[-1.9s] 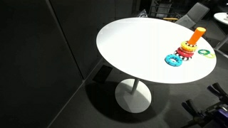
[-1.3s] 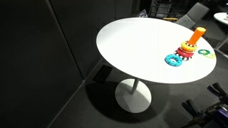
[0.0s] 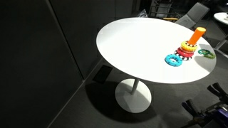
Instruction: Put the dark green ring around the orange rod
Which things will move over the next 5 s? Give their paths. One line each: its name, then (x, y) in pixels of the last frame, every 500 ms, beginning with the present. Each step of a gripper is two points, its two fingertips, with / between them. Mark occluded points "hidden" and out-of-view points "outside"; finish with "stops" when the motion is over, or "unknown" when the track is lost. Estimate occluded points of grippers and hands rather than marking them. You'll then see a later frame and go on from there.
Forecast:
dark green ring: (204, 52) (204, 52) (204, 52) (204, 52) (204, 52) (204, 52) (204, 52) (205, 49) (206, 41) (208, 32) (209, 22)
gripper: outside/(227, 40) (226, 38)/(219, 43) (221, 42)/(213, 46) (215, 44)/(208, 49) (210, 46)/(203, 51) (207, 48)/(200, 53) (206, 50)/(200, 54) (206, 48)/(201, 52) (209, 39)/(202, 43) (210, 29)/(203, 33) (210, 19)/(203, 23)

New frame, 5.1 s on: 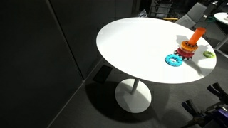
dark green ring: (210, 19) (209, 16) (208, 19) (206, 23) (206, 26) (206, 28) stops
gripper: (211, 17)/(203, 21) (210, 13)/(203, 17) (208, 17)/(202, 21) (207, 22)/(200, 25) (206, 24)/(199, 28) (206, 26)/(200, 30) stops

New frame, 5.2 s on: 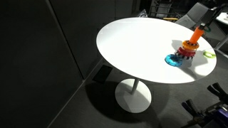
dark green ring: (204, 28) (206, 28) (208, 27) (208, 27) (207, 28) (205, 28) (204, 28) (203, 28) (203, 29) (197, 38) (194, 43)
gripper: (207, 26)/(201, 29) (208, 26)/(202, 29) (210, 24)/(204, 27) (211, 25)/(205, 28) (208, 26)/(202, 30) (206, 27)/(201, 30) (206, 26)/(200, 29) (205, 26)/(199, 29) (205, 28)/(199, 30) (207, 26)/(199, 29) (205, 22)/(196, 27)

